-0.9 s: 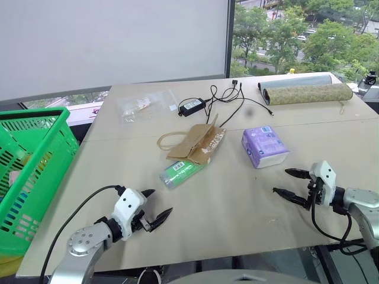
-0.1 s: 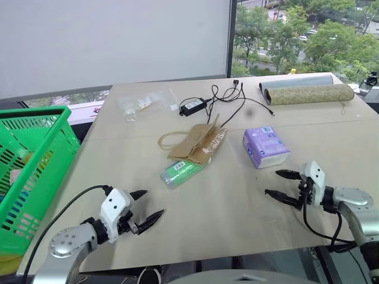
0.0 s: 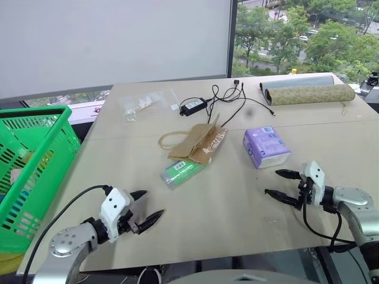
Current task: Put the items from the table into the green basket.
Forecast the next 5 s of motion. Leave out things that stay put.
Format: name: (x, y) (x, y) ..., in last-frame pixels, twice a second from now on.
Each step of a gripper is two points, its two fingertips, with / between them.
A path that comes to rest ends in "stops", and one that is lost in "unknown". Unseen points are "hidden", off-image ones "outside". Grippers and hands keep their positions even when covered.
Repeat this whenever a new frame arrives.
brown paper bag: (197, 143) (193, 143) (205, 134) (227, 117) (249, 101) (318, 104) (336, 122) (329, 134) (326, 136) (340, 140) (354, 149)
green cylindrical roll: (186, 170) (182, 170) (185, 169) (192, 166) (200, 164) (185, 166) (178, 167) (173, 158) (153, 135) (24, 115) hidden
purple tissue pack: (266, 147) (263, 146) (267, 147) (276, 150) (285, 152) (266, 146) (257, 144) (261, 145) (259, 145) (267, 148) (279, 153)
left gripper: (147, 191)/(165, 209) (141, 185)/(158, 203) (142, 170)/(162, 189) (148, 163)/(169, 183) (154, 155)/(176, 177) (172, 146)/(190, 169) (170, 151)/(187, 171) (160, 153)/(175, 167) (144, 138)/(157, 145) (18, 124)/(36, 126) (5, 112)/(32, 107)
right gripper: (275, 172)/(265, 191) (263, 157)/(256, 181) (242, 118)/(237, 142) (238, 106)/(236, 121) (234, 95)/(235, 101) (300, 93)/(299, 97) (305, 113)/(299, 130) (268, 143)/(260, 170) (254, 144)/(246, 170) (224, 122)/(221, 151) (233, 122)/(226, 149)

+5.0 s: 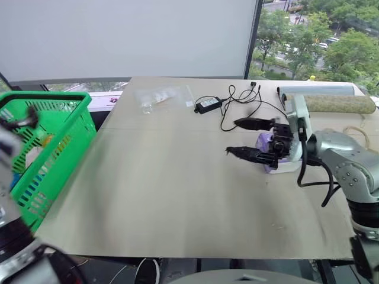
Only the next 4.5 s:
brown paper bag: (354, 149) (330, 138) (330, 139) (326, 138) (324, 136) (324, 136) (327, 138) (340, 142) (344, 145) (338, 143)
purple tissue pack: (279, 153) (261, 147) (261, 143) (248, 118) (223, 104) (211, 103) (161, 103) (18, 104) (16, 165) (11, 170)
left gripper: (5, 112)/(32, 107) (165, 140)/(182, 160) (168, 141)/(185, 160) (177, 135)/(194, 153) (194, 120)/(205, 129) (198, 122)/(207, 128) (157, 121)/(163, 124) (10, 112)/(19, 114) (30, 149)/(40, 149) (149, 165)/(171, 177)
right gripper: (233, 122)/(226, 149) (261, 134)/(245, 153) (262, 136)/(253, 148) (251, 115)/(246, 120) (242, 110)/(237, 102) (233, 118)/(232, 103) (236, 122)/(232, 116) (238, 107)/(231, 134) (241, 120)/(234, 148) (274, 153)/(261, 172)

